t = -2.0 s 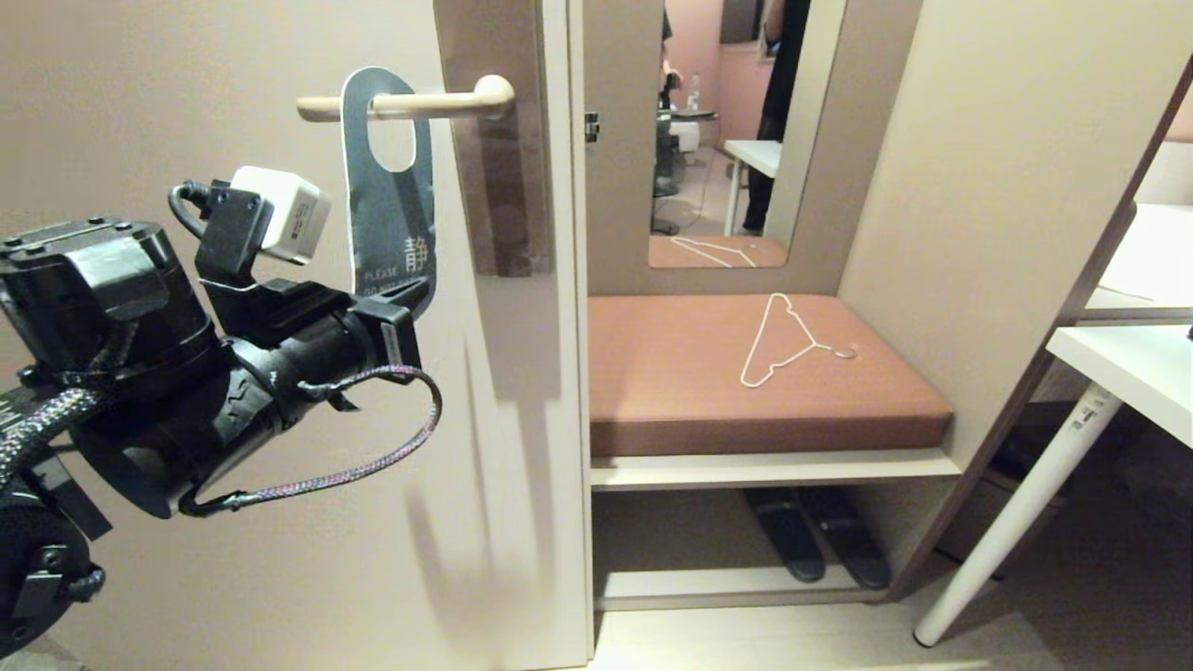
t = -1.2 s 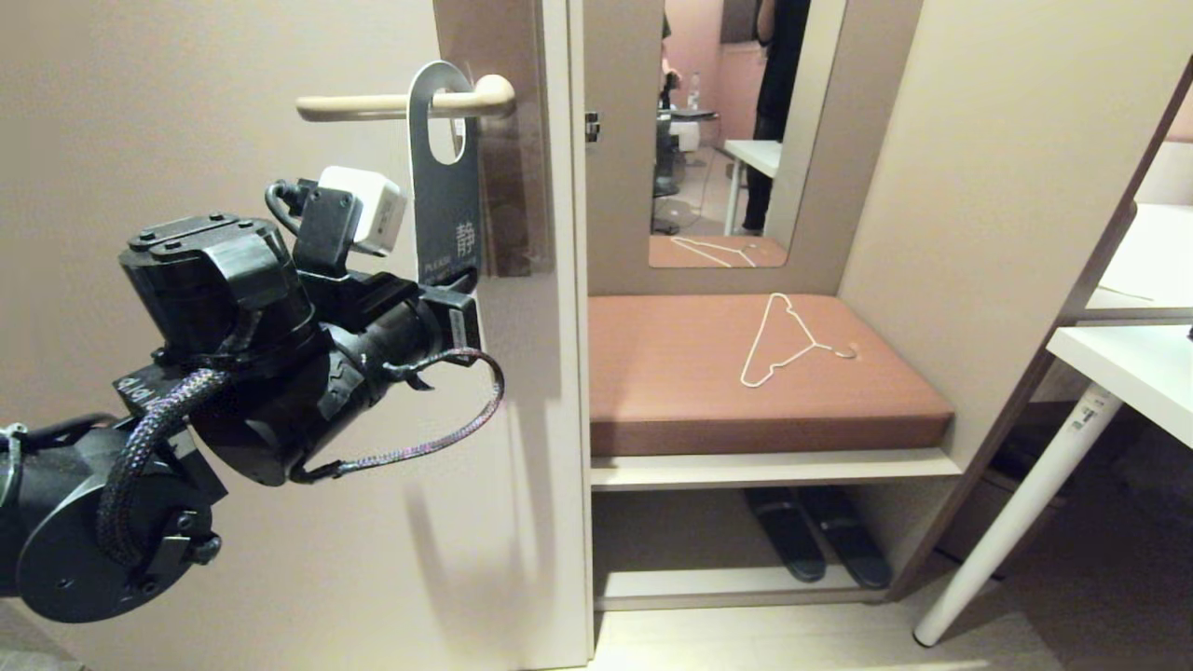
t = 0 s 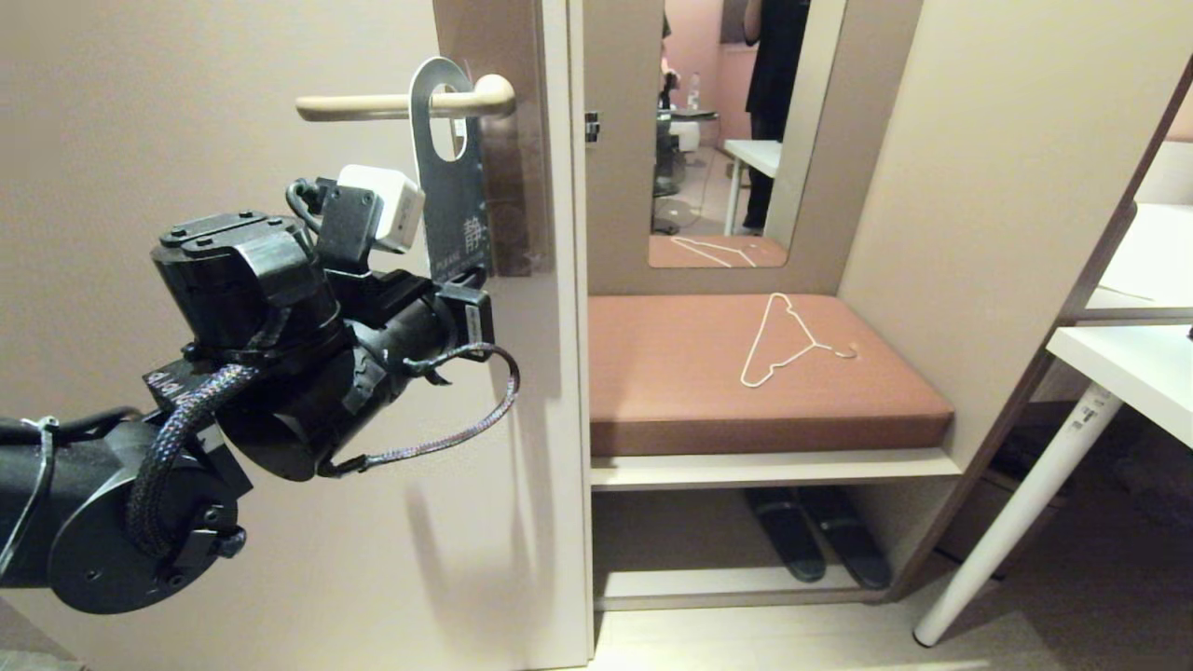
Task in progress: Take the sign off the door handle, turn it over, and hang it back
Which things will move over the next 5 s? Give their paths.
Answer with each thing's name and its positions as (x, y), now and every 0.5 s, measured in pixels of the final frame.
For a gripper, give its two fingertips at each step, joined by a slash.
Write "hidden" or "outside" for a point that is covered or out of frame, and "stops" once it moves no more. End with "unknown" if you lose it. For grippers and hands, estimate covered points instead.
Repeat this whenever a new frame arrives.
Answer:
robot's left gripper: (477, 272)/(481, 273) (485, 278)/(489, 278) (488, 279)/(492, 279) (462, 274)/(520, 284) (436, 269)/(529, 285) (369, 299)/(482, 321) (309, 287)/(436, 307) (316, 279)/(392, 291) (345, 275)/(348, 275) (379, 236)/(382, 236) (427, 219)/(430, 219)

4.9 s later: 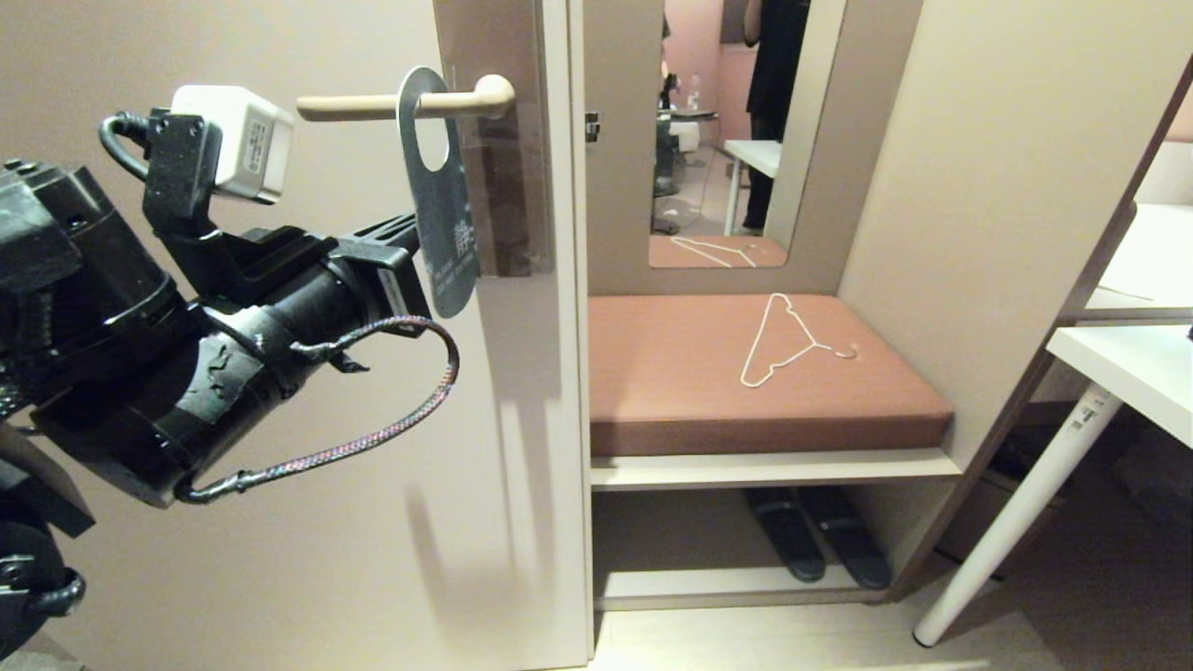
double-sided door hanger sign: (438, 192) (451, 190) (481, 190) (494, 184) (496, 178) (496, 175) (497, 179) stops
robot's left gripper: (418, 225)/(420, 225) (445, 201)/(447, 201) (477, 202)/(480, 202) (499, 190)/(502, 191) (514, 193)/(517, 194) (508, 198)/(510, 198) (492, 196)/(494, 197) (423, 251)/(426, 252) (260, 313)/(263, 314) (140, 393)/(143, 393) (43, 461)/(47, 461)

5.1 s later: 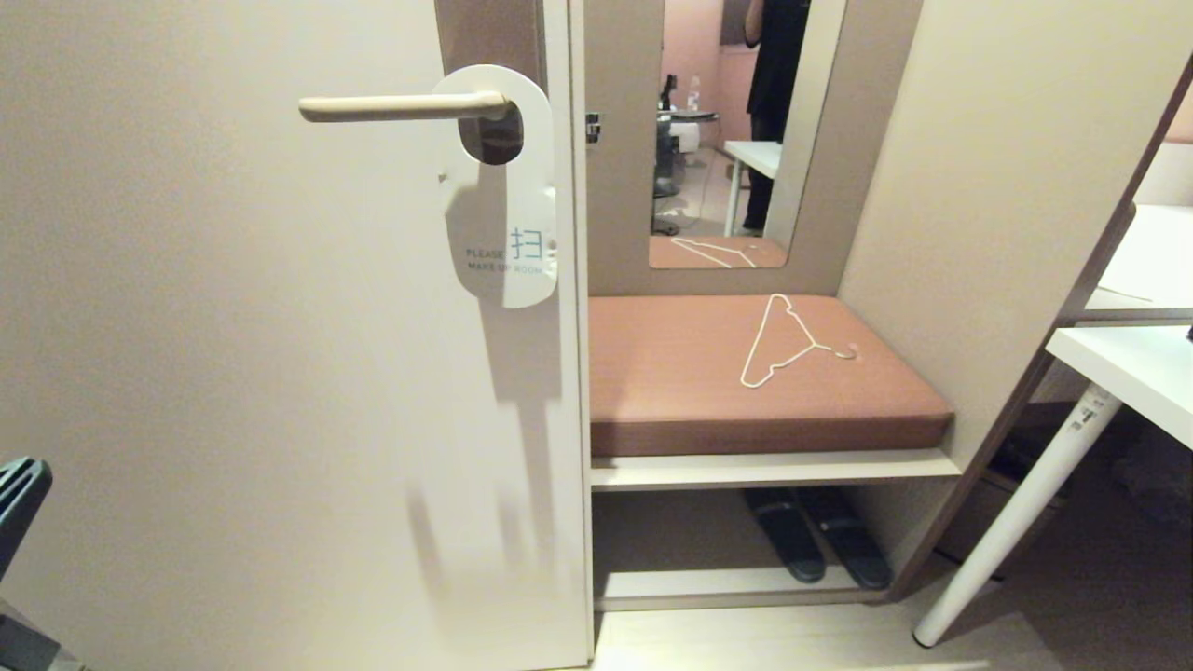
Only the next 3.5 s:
robot's left gripper: (40, 471)/(44, 471) (1, 540)/(6, 541) outside outside stops

